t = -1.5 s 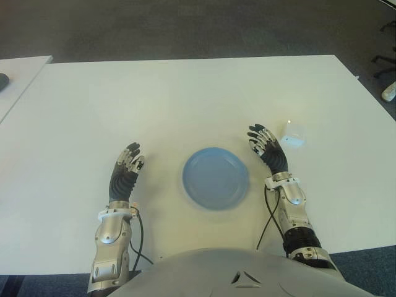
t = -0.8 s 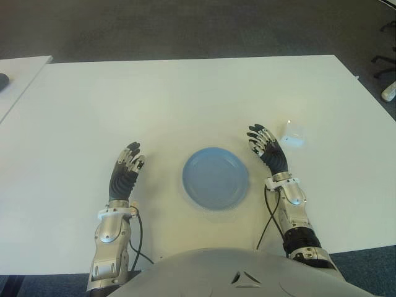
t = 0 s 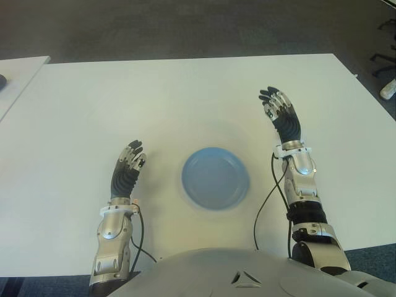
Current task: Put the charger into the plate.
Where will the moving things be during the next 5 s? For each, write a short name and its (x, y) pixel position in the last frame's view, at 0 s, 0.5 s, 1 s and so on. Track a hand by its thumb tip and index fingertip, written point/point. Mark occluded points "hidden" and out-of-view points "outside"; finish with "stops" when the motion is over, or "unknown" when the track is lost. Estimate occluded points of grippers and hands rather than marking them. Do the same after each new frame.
right robot hand: (264, 103)/(259, 97) (262, 101)/(268, 82) (261, 100)/(277, 68) (272, 98)/(292, 62) (288, 108)/(304, 72) (294, 120)/(306, 89) (294, 127)/(305, 102) (293, 132)/(304, 113) (291, 131)/(297, 114) (289, 131)/(291, 115) (290, 131)/(288, 116)

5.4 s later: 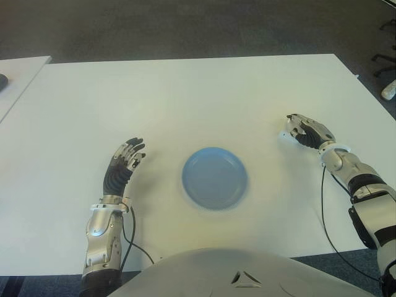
left robot hand: (144, 154)/(145, 145) (144, 153)/(145, 144) (143, 152)/(144, 144) (143, 152)/(143, 143) (143, 151)/(143, 142) (143, 150)/(143, 142) (141, 150)/(141, 142) (138, 151)/(139, 143) (138, 150)/(138, 142) stops
right robot hand: (290, 131)/(287, 116) (290, 131)/(287, 116) (289, 131)/(286, 116) (284, 131)/(284, 115) (278, 131)/(283, 115) (278, 131)/(283, 115) (277, 130)/(282, 115) (285, 123)/(293, 108) (289, 117)/(297, 102) (292, 113)/(300, 97) (293, 113)/(301, 98)

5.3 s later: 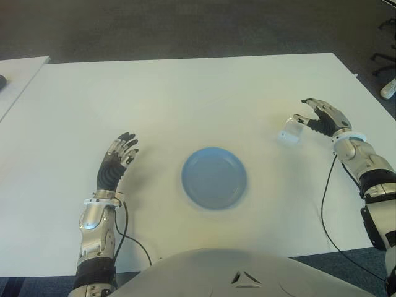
left robot hand: (137, 149)/(137, 140) (136, 151)/(136, 142) (134, 152)/(134, 143) (132, 152)/(132, 142) (129, 153)/(129, 143) (127, 152)/(127, 143) (126, 152)/(126, 143) (124, 151)/(125, 142) (124, 150)/(124, 141) (123, 150)/(124, 140) (123, 148)/(122, 139)
right robot hand: (293, 116)/(301, 101) (290, 119)/(298, 105) (286, 123)/(293, 109) (282, 128)/(288, 114) (279, 130)/(286, 116) (279, 132)/(286, 118) (282, 133)/(289, 119) (285, 133)/(292, 120) (291, 131)/(299, 118) (297, 131)/(306, 117) (300, 133)/(310, 120)

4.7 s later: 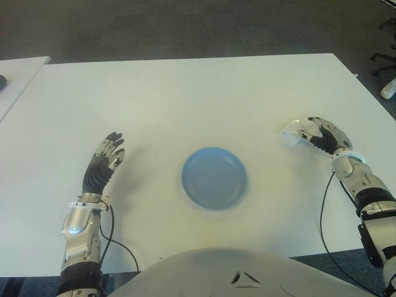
white charger: (293, 132) (293, 132) (293, 132) (293, 132) (292, 132) (292, 132) (290, 132) (286, 133) (284, 133) (281, 133) (273, 133)
right robot hand: (298, 132)/(308, 118) (301, 133)/(311, 121) (299, 134)/(309, 122) (298, 135)/(307, 122) (292, 135)/(301, 122) (285, 135)/(293, 121) (278, 134)/(284, 121) (275, 135)/(281, 121) (273, 136)/(278, 122) (271, 136)/(275, 122) (263, 137)/(267, 122)

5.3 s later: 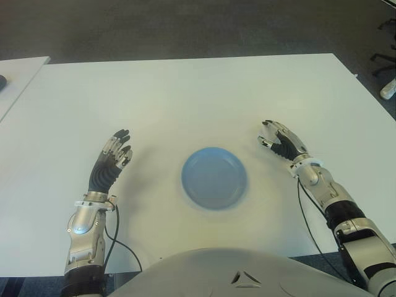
white charger: (269, 134) (257, 134) (247, 134) (241, 135) stops
right robot hand: (258, 137)/(262, 123) (247, 138)/(250, 123) (237, 139)/(239, 124) (233, 140)/(235, 124) (232, 140)/(236, 124) (233, 138)/(237, 122) (241, 129)/(244, 112) (246, 125)/(250, 107) (250, 123)/(254, 105) (252, 126)/(257, 110) (255, 129)/(260, 115)

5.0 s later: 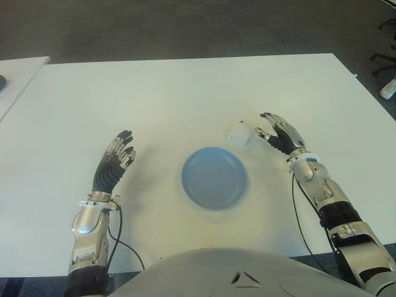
right robot hand: (255, 129)/(260, 115) (251, 130)/(256, 116) (247, 129)/(251, 115) (244, 129)/(248, 115) (241, 129)/(245, 115) (238, 130)/(242, 116) (236, 131)/(239, 118) (235, 134)/(239, 120) (235, 135)/(240, 121) stops

